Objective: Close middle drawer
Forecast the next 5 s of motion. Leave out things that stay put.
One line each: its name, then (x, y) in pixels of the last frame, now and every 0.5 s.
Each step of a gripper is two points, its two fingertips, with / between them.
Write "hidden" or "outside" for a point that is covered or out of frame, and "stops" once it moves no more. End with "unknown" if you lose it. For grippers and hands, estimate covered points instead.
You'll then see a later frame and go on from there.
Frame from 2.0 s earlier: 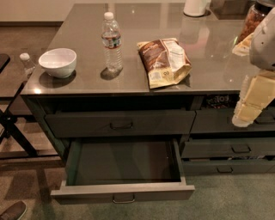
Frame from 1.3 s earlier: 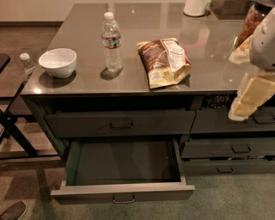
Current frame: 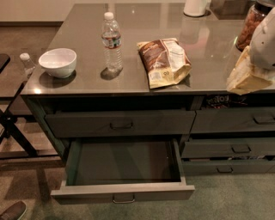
robot gripper: (229, 82)/(230, 89) (227, 102)/(228, 109) (222, 126)/(224, 132) (217, 148)/(219, 154) (210, 173)/(212, 179) (203, 181)/(205, 186) (196, 189)/(199, 193) (194, 199)/(197, 204) (191, 204)/(193, 210) (186, 208)/(189, 213) (183, 210)/(185, 215)

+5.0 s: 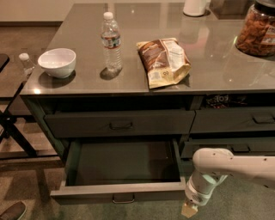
dark gray drawer with metal handle: (123, 167) (123, 167) (124, 164) (124, 158) (124, 153) (124, 150) (124, 142) (124, 140) (124, 140) (124, 137) (124, 136)
robot gripper: (183, 210)/(185, 215) (174, 200)/(176, 205) (168, 192)/(170, 196) (164, 187)/(166, 191) (164, 186)/(166, 190) (159, 175)/(161, 179) (156, 164)/(159, 168) (156, 162)/(158, 166) (153, 156)/(156, 160) (155, 152)/(157, 156) (160, 154)/(162, 159)

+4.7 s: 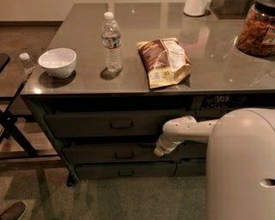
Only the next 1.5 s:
robot gripper: (155, 150)/(157, 155) (163, 156)/(165, 160) (170, 162)/(172, 166) (175, 165)/(177, 170)

